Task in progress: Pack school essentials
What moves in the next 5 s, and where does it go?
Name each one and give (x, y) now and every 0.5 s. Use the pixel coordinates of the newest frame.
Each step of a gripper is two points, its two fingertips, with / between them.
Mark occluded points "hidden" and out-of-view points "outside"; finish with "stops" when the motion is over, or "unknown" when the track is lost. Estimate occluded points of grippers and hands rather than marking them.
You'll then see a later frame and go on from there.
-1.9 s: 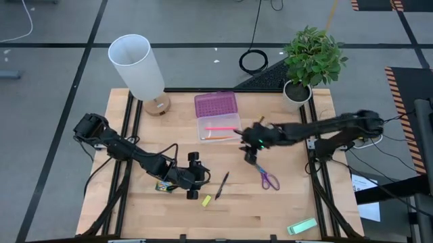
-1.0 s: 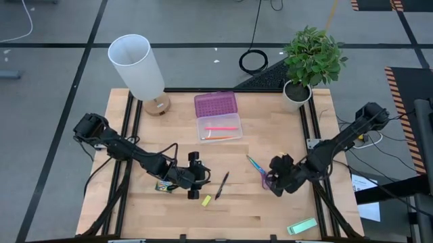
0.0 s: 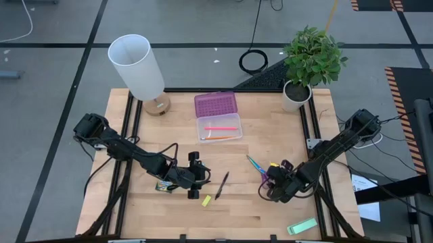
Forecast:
purple and blue scissors: (265, 175) (266, 174) (264, 171) (263, 168) (253, 148) (240, 129) (228, 117) (225, 121) (223, 126) stops
robot's right gripper: (267, 185)/(270, 178) (267, 185)/(270, 178) (268, 181)/(269, 179) (267, 173)/(268, 171) (259, 153)/(259, 151) (248, 128)/(248, 125) (234, 122)/(235, 119) (230, 126)/(230, 124) (227, 129)/(228, 127) stops

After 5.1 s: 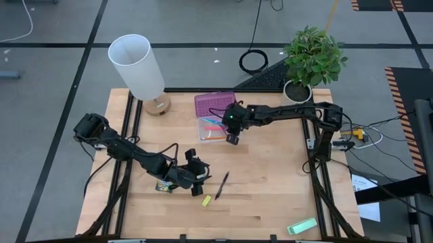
robot's left gripper: (210, 166)/(212, 176) (210, 164)/(212, 174) (214, 169)/(216, 179) (221, 171)/(225, 186) (225, 172)/(230, 185) (221, 176)/(225, 184) (221, 177)/(223, 182) (221, 178)/(222, 179) (222, 177)/(222, 179) (226, 161)/(226, 163) (225, 137)/(225, 140)
robot's right gripper: (226, 130)/(227, 127) (225, 131)/(227, 126) (239, 146)/(239, 140) (253, 143)/(254, 137) (259, 143)/(260, 136) stops

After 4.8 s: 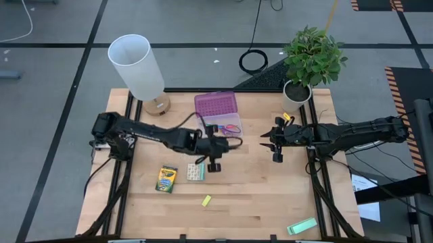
robot's left gripper: (225, 147)/(225, 149) (224, 126)/(224, 128) (226, 117)/(226, 119) (224, 115)/(224, 117) (224, 117)/(225, 118) (223, 118)/(223, 120) (221, 115)/(223, 120) (222, 119)/(224, 125) (217, 137)/(218, 143) (213, 160)/(213, 166) (202, 175)/(202, 182)

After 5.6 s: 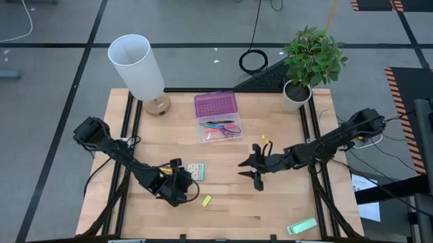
robot's left gripper: (191, 173)/(193, 182) (194, 173)/(195, 177) (189, 170)/(189, 174) (193, 165)/(194, 169) (192, 165)/(192, 169) (195, 168)/(196, 172) (199, 171)/(199, 175) (195, 171)/(196, 175) (197, 167)/(198, 171) stops
robot's right gripper: (238, 173)/(238, 166) (222, 182)/(221, 175) (217, 185)/(215, 179) (210, 177)/(208, 172) (207, 180)/(204, 175) (210, 180)/(205, 173) (211, 180)/(205, 174) stops

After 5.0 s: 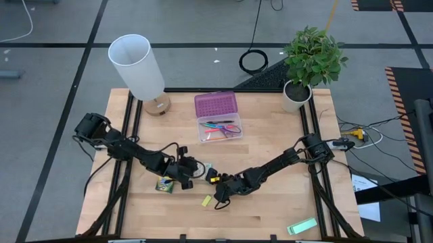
robot's left gripper: (197, 165)/(198, 169) (199, 164)/(200, 168) (200, 167)/(201, 171) (202, 169)/(202, 173) (202, 169)/(202, 173) (203, 170)/(203, 174) (205, 172)/(205, 176) stops

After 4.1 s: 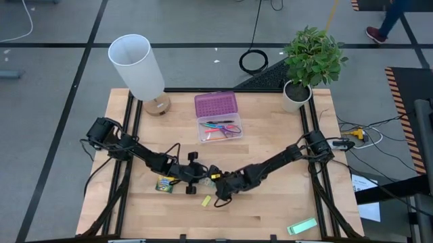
robot's left gripper: (206, 173)/(206, 177) (207, 173)/(206, 176) (207, 173)/(207, 176) (207, 172)/(207, 176) (207, 168)/(208, 177) (203, 174)/(203, 185) (205, 169)/(205, 173) stops

